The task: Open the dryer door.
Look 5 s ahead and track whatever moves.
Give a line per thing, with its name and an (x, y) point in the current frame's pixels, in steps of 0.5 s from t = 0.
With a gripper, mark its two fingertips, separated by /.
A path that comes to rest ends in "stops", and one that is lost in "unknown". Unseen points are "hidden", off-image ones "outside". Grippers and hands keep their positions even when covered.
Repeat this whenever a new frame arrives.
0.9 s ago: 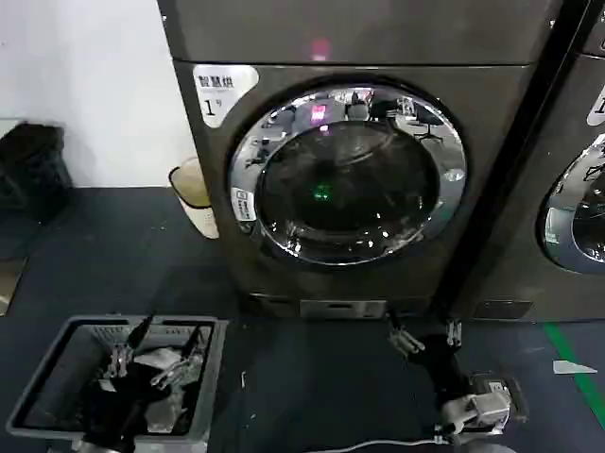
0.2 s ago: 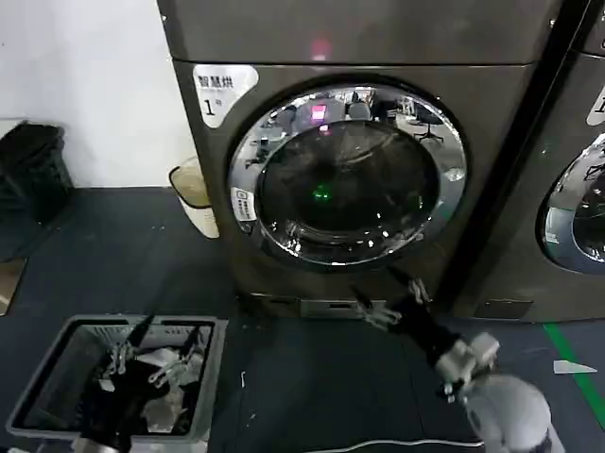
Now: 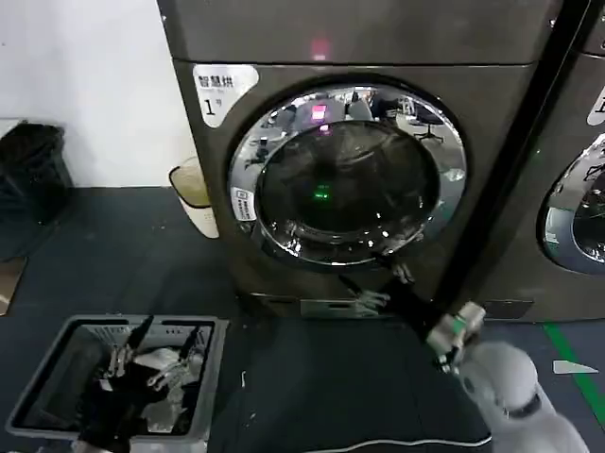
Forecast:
round chrome-rimmed glass dryer door: (347, 176) (347, 176) (347, 176) (347, 176) (344, 185) (345, 198) (355, 218) (366, 233) (370, 239) (374, 243) (382, 249)
robot's left gripper: (157, 323)/(198, 334) (162, 333)/(204, 343) (161, 337)/(203, 347) (158, 338)/(200, 347) (152, 334)/(191, 347) (113, 311)/(149, 320) (98, 284)/(131, 292) (103, 247)/(134, 255) (185, 236)/(208, 250) (264, 245)/(284, 266) (317, 261)/(334, 289)
robot's right gripper: (332, 280)/(357, 258) (287, 252)/(308, 230) (248, 237)/(269, 216) (231, 235)/(252, 213) (224, 256)/(241, 230) (243, 304)/(250, 269) (289, 353)/(283, 309) (340, 362)/(330, 317) (400, 370)/(396, 323) (523, 326)/(537, 293) outside

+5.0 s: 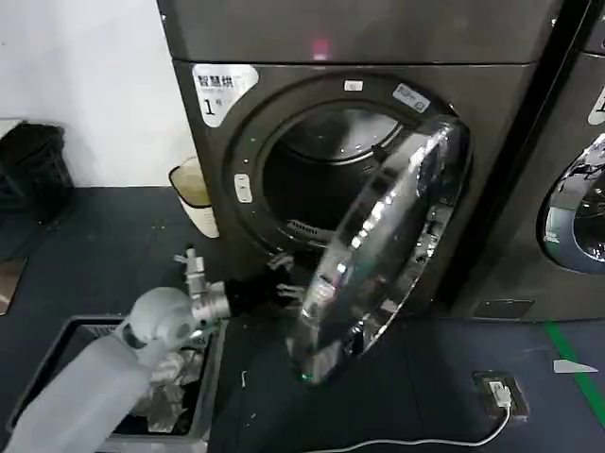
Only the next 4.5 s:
round chrome-rimmed glass dryer door: (382, 249) (436, 282) (506, 293) (527, 279) (549, 266) (562, 254) stops
robot's left gripper: (317, 261)/(334, 289) (364, 268)/(383, 302) (425, 274)/(447, 313) (484, 265)/(511, 305) (525, 264)/(557, 306) (530, 241)/(565, 279) (462, 201)/(497, 232) (333, 209)/(359, 234) (225, 273)/(241, 303) (130, 336)/(138, 370)

